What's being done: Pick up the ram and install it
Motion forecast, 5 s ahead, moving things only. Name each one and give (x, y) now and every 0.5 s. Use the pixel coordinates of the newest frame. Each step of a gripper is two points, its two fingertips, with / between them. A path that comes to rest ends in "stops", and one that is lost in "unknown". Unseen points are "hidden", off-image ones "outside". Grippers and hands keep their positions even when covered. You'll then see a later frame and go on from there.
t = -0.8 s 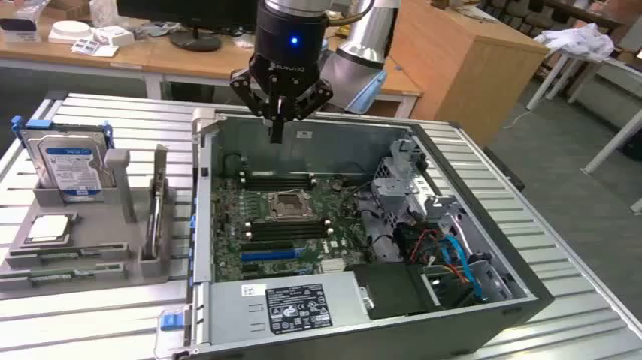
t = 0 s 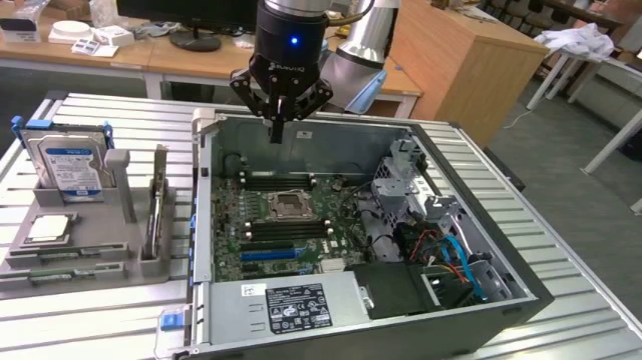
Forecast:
gripper: (275, 139)/(275, 139) (275, 139)/(275, 139) (272, 139)/(272, 139) (264, 139)/(264, 139) (256, 139)/(256, 139) (244, 138)/(244, 138) (231, 138)/(231, 138) (218, 137)/(218, 137) (205, 136)/(205, 136) (188, 136)/(188, 136) (174, 135)/(174, 135)

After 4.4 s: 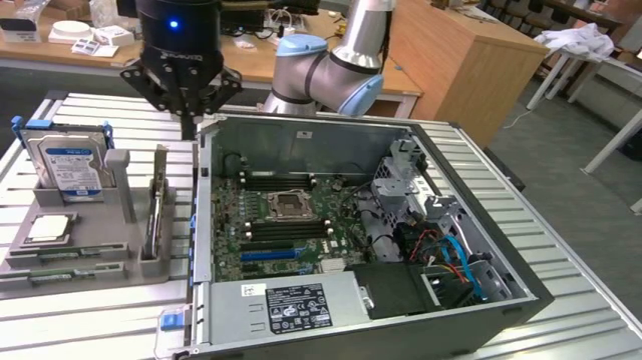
gripper: (192, 136)/(191, 136) (177, 135)/(177, 135) (163, 135)/(162, 135) (148, 134)/(148, 134) (133, 134)/(132, 134) (119, 134)/(118, 133) (105, 133)/(104, 133) (92, 133)/(92, 133) (78, 132)/(77, 132) (66, 132)/(65, 132) (65, 132)/(65, 132)

